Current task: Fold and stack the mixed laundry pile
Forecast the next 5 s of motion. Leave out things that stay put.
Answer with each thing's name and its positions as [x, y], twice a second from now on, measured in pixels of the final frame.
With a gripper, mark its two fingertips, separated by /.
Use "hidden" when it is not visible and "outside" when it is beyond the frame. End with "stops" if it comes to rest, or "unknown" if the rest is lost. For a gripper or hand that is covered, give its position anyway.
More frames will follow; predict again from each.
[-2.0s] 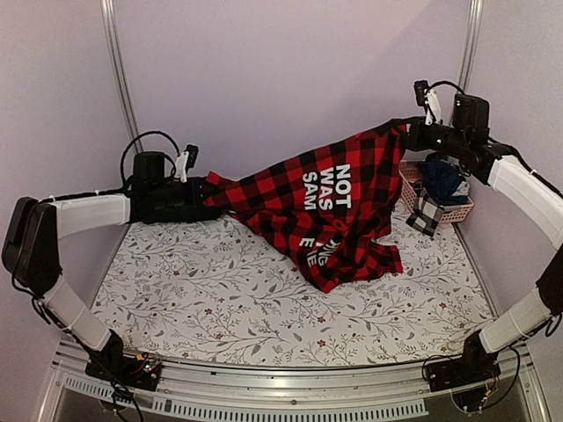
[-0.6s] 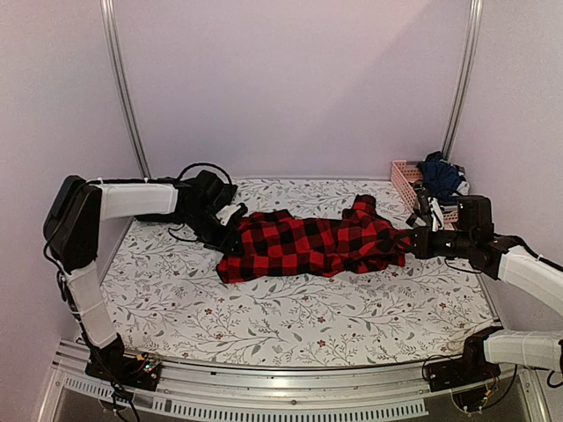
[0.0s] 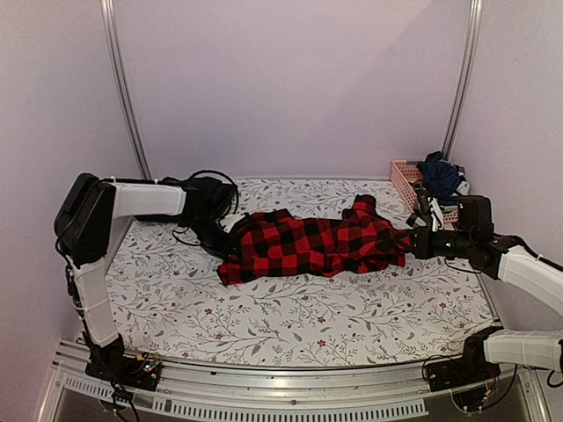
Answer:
red and black plaid shirt: [313, 244] [314, 241] [315, 244] [313, 246] [311, 246] [310, 247] [310, 248] [310, 248] [310, 248] [310, 248] [320, 197]
robot's left gripper: [236, 261]/[241, 263] [232, 237]/[233, 237] [229, 258]/[233, 261] [249, 246]/[258, 253] [243, 248]/[252, 253] [239, 263]/[245, 266] [232, 262]/[242, 266] [233, 265]/[241, 268] [236, 270]/[241, 272] [233, 268]/[234, 268] [198, 153]/[198, 153]
robot's right gripper: [396, 238]/[397, 238] [398, 234]/[398, 234] [398, 215]/[399, 215] [396, 230]/[396, 230] [395, 231]/[395, 231] [395, 231]/[395, 231] [395, 230]/[396, 230] [395, 230]/[396, 230] [396, 229]/[396, 229] [397, 229]/[397, 228] [408, 141]/[409, 141]

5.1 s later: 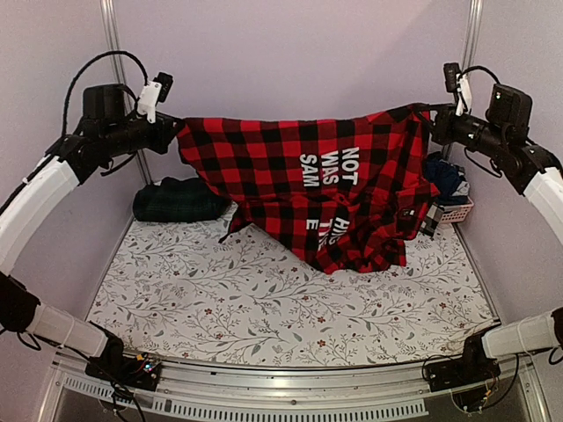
red and black plaid shirt: [323, 183] [297, 150] [308, 154] [308, 180] [309, 201] [318, 159] [302, 91] [303, 173] [303, 153] [304, 213] [302, 259]
robot's left gripper: [183, 124]/[184, 124] [132, 49]/[132, 50] [125, 29]/[126, 29] [156, 48]/[156, 48] [185, 92]/[186, 92] [216, 93]/[216, 93] [168, 15]/[169, 15] [202, 140]/[203, 140] [190, 110]/[190, 110] [185, 172]/[185, 172] [160, 203]/[180, 211]
robot's right gripper: [415, 109]/[415, 109] [449, 45]/[449, 45] [459, 5]/[459, 5] [426, 64]/[426, 64] [418, 92]/[418, 92] [387, 66]/[387, 66] [407, 13]/[407, 13] [371, 124]/[371, 124] [381, 97]/[381, 97] [398, 182]/[398, 181] [406, 225]/[423, 224]

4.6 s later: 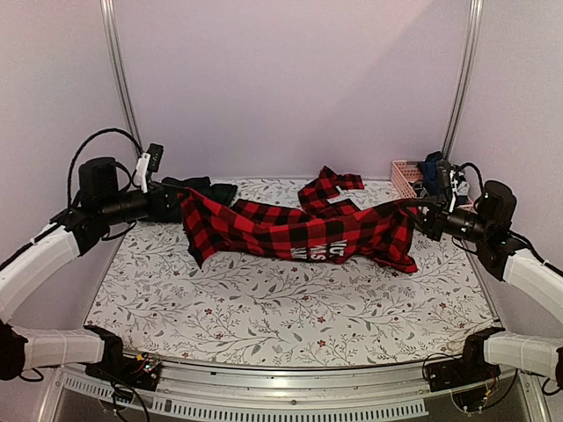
red and black plaid shirt: [304, 229] [301, 271] [301, 271] [303, 277] [304, 285] [304, 287] [304, 287] [304, 288] [289, 283] stops
robot's left gripper: [188, 192]/[189, 192] [162, 192]/[181, 195] [209, 232]/[222, 229] [210, 274]/[212, 273] [197, 272]/[210, 267] [222, 205]/[236, 203] [225, 218]/[239, 218] [223, 227]/[224, 227] [203, 220]/[209, 219] [191, 210]/[213, 207] [191, 218]/[216, 216]
robot's right gripper: [401, 203]/[402, 202] [408, 218]/[425, 218] [364, 230]/[373, 232] [367, 263]/[376, 266] [378, 255]/[388, 260] [366, 205]/[377, 207] [364, 212]/[378, 214] [362, 214]/[370, 214] [363, 205]/[364, 205] [356, 206]/[365, 207] [337, 218]/[348, 219]

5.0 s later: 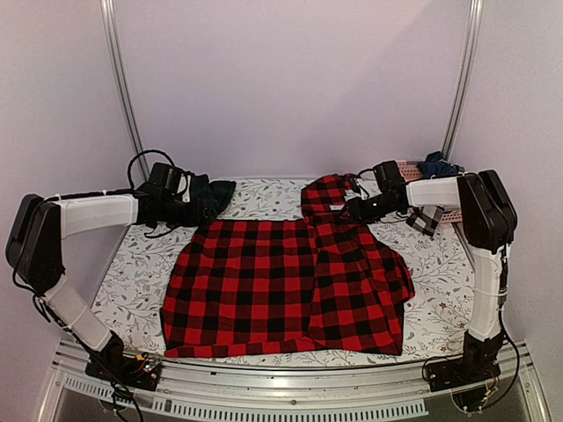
red and black plaid shirt: [289, 282] [289, 282] [289, 282] [289, 282] [289, 282] [289, 282] [289, 282] [289, 284] [299, 289] stops
robot's left gripper: [191, 218]/[216, 216] [190, 222]/[219, 219] [189, 226]/[218, 223] [185, 244]/[214, 238] [175, 301]/[207, 290] [169, 252]/[199, 238] [181, 230]/[208, 220] [210, 251]/[238, 246] [228, 262]/[255, 258] [199, 206]/[225, 199] [199, 220]/[224, 214]
robot's right gripper: [337, 218]/[348, 219] [335, 227]/[344, 227] [332, 228]/[337, 230] [336, 233]/[336, 233] [339, 209]/[340, 209] [336, 238]/[336, 238] [336, 269]/[341, 270] [326, 243]/[335, 245] [351, 253]/[361, 256] [366, 199]/[377, 201] [365, 213]/[375, 215]

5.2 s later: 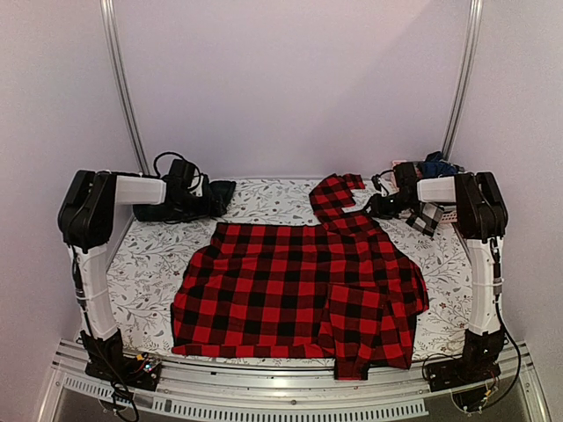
red and black plaid shirt: [300, 288] [300, 288] [300, 288] [300, 288] [301, 280] [302, 276] [302, 276] [303, 281] [304, 285] stops
robot's left gripper: [201, 217]/[225, 212] [203, 222]/[225, 219] [214, 221]/[225, 219] [220, 222]/[225, 221] [222, 210]/[222, 210] [216, 207]/[216, 207] [217, 213]/[218, 213] [210, 223]/[211, 223] [206, 238]/[210, 238] [208, 214]/[221, 215] [235, 244]/[248, 247]
robot's right gripper: [362, 213]/[369, 214] [362, 217]/[363, 217] [362, 215]/[363, 215] [362, 215]/[363, 215] [361, 193]/[361, 193] [364, 214]/[365, 214] [372, 205]/[372, 206] [378, 226]/[379, 226] [375, 246]/[377, 247] [373, 219]/[383, 220] [357, 247]/[364, 248]

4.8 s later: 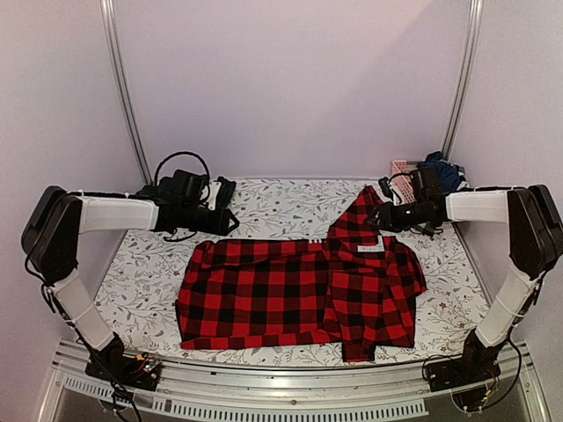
robot's left gripper: [226, 223]/[239, 225] [226, 257]/[240, 261] [207, 206]/[238, 211] [199, 198]/[231, 199] [199, 191]/[231, 194] [204, 179]/[234, 188] [254, 222]/[272, 254] [299, 228]/[306, 270] [315, 241]/[316, 256] [319, 228]/[319, 229] [359, 282]/[359, 283]
robot's right gripper: [364, 222]/[371, 224] [361, 259]/[371, 260] [359, 173]/[375, 176] [357, 192]/[372, 194] [359, 199]/[359, 200] [347, 166]/[348, 165] [332, 241]/[332, 241] [333, 246]/[333, 245] [332, 255]/[332, 253] [339, 263]/[336, 242] [385, 188]/[399, 169]

